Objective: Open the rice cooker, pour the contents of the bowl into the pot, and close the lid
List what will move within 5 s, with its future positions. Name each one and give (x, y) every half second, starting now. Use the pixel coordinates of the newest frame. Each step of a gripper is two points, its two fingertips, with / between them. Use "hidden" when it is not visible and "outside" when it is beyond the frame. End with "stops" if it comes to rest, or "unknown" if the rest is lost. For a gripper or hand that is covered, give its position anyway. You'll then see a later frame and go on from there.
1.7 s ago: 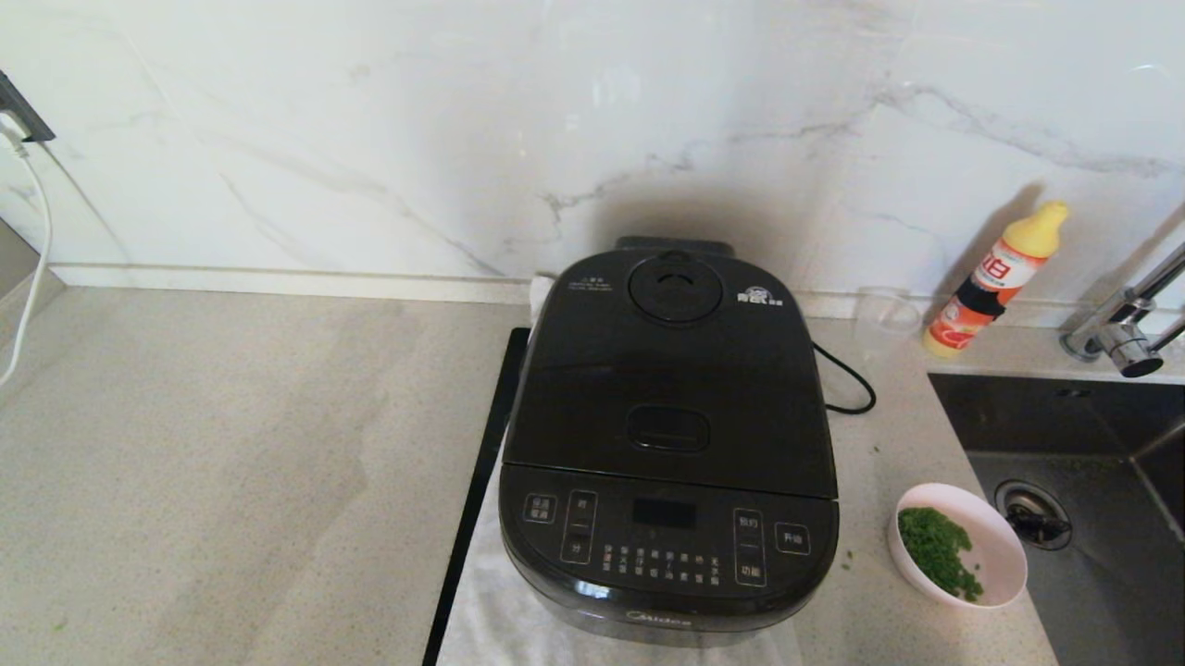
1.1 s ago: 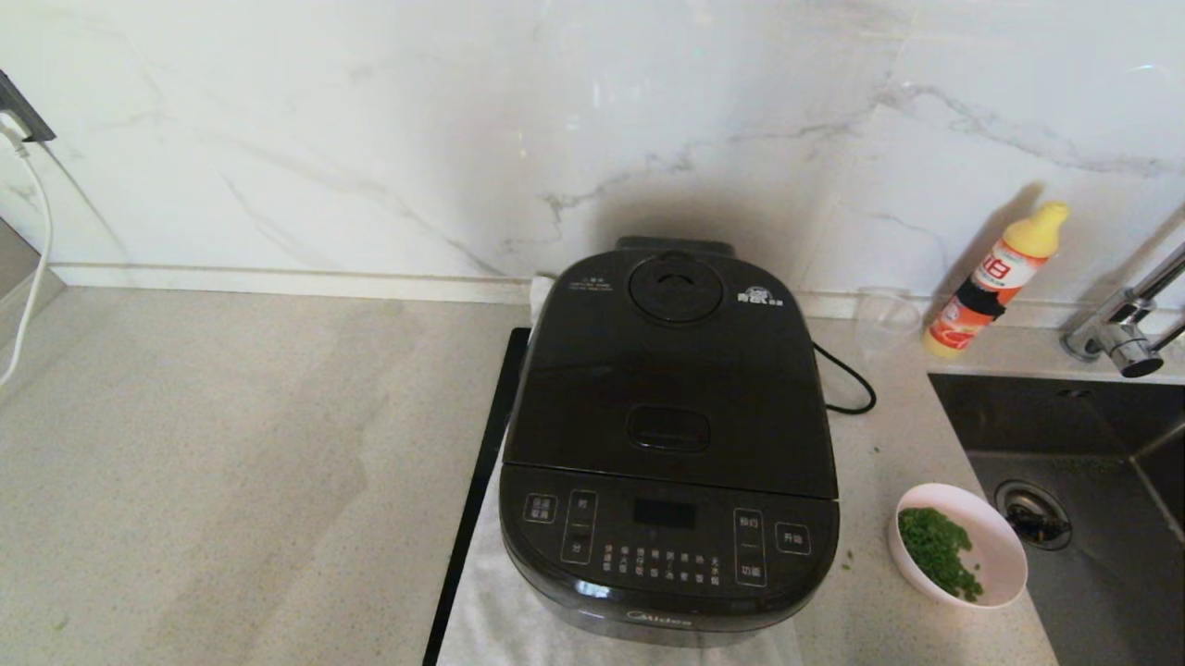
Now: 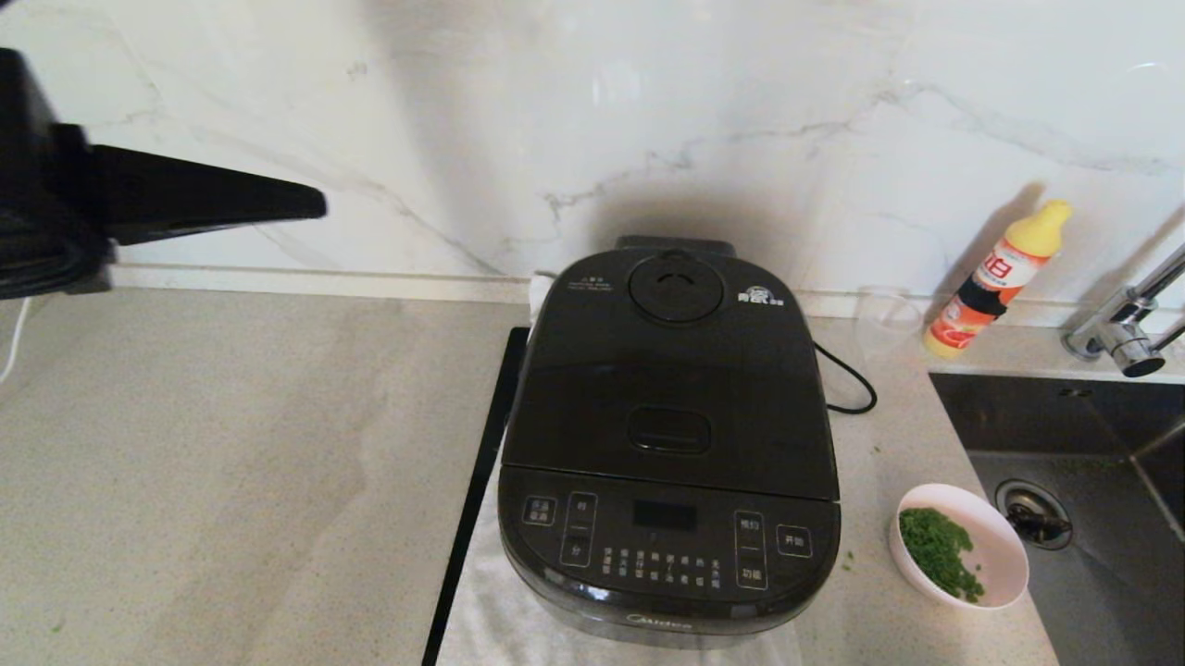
black rice cooker lid: (670, 370) (670, 370) (670, 370) (670, 370) (670, 370) (670, 370) (680, 350) (695, 294) (710, 163) (713, 152) (713, 152)
robot's left gripper: (338, 212)/(339, 211) (542, 307)/(543, 307) (626, 370)/(627, 370) (632, 400)/(633, 400) (642, 406)/(643, 406) (641, 433)/(643, 433) (634, 416)/(635, 416) (633, 284)/(635, 283) (502, 24)/(504, 23) (204, 5)/(204, 2) outside

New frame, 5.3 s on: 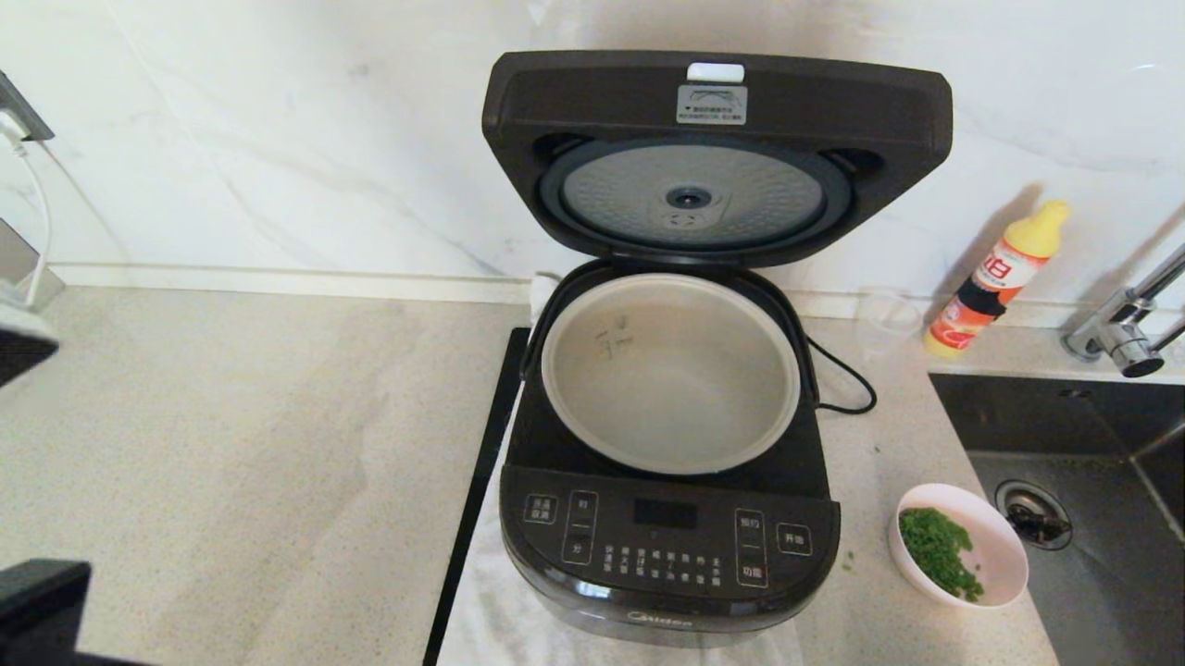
black rice cooker lid: (713, 152) (713, 150) (713, 150) (713, 146) (715, 134) stops
robot's left gripper: outside (604, 459)/(605, 459) (666, 305)/(667, 304) (673, 251)/(674, 250) (680, 215)/(681, 214) (690, 187)/(691, 187) (687, 185)/(688, 184) (658, 231)/(659, 230) (488, 297)/(489, 296) (42, 373)/(44, 373) outside

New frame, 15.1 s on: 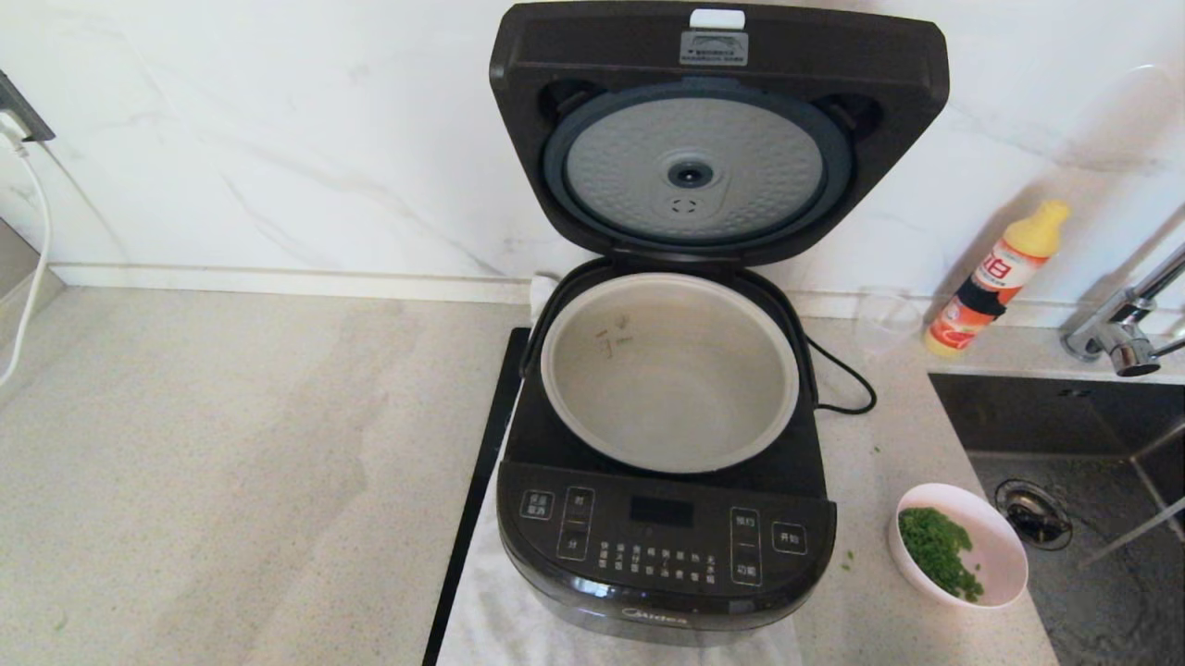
pink bowl of chopped greens: (957, 546) (957, 546) (957, 546) (957, 546) (957, 546) (956, 541) (950, 525) stops
robot's right gripper: outside outside outside outside (989, 634)/(1089, 644) (984, 594)/(1086, 611) (978, 572)/(1079, 595) (967, 518)/(1062, 545) (970, 513)/(1064, 543) (963, 530)/(1056, 562) (972, 536)/(1015, 550)

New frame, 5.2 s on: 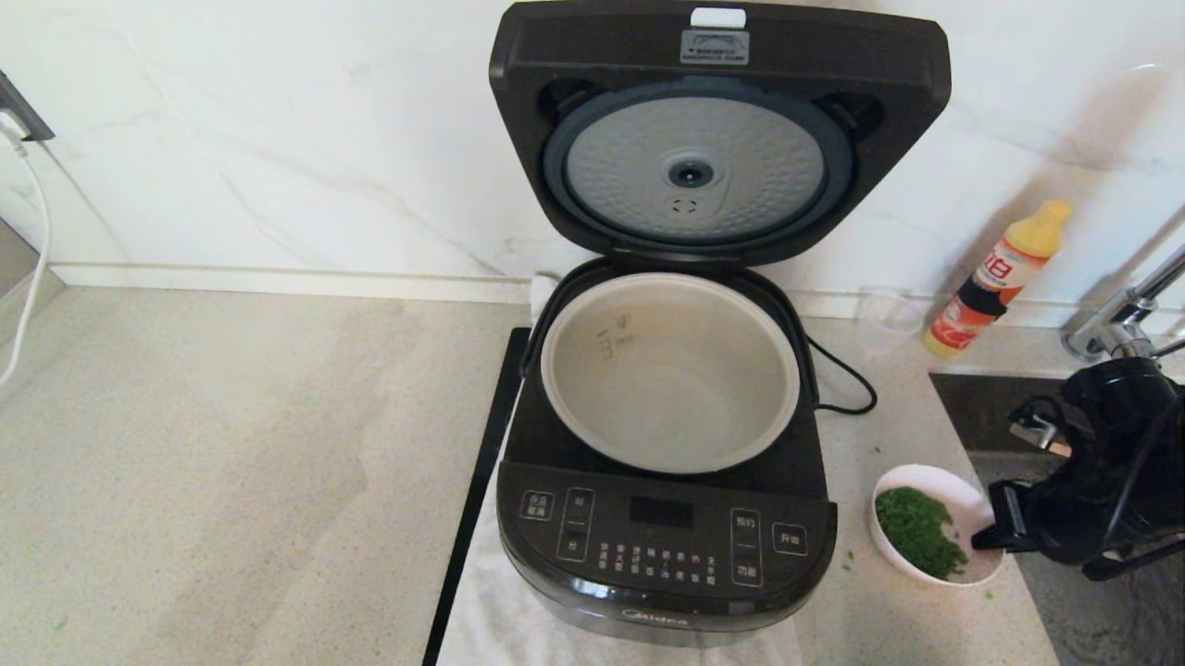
pink bowl of chopped greens: (937, 525) (928, 529) (975, 513) (1046, 502) (1121, 492) (1182, 483) (1183, 471) (1183, 468) (1172, 463) (1145, 450) (1076, 422)
robot's right gripper: (978, 536)/(981, 536) (967, 539)/(969, 540) (1014, 526)/(1016, 527) (1124, 508)/(1126, 509) outside outside outside outside outside outside (1119, 447)/(1121, 449)

